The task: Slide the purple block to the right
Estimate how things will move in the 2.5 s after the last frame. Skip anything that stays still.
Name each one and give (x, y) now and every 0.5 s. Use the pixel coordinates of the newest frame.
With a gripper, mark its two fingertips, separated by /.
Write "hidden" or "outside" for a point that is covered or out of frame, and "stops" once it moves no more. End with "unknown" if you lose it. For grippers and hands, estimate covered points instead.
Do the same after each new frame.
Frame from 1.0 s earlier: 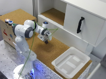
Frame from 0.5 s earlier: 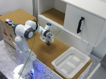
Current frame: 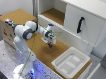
gripper: (50, 43)/(50, 43) (51, 43)/(51, 43) (51, 42)/(51, 42) (51, 42)/(51, 42) (53, 43)/(50, 41) (54, 46)/(50, 43)

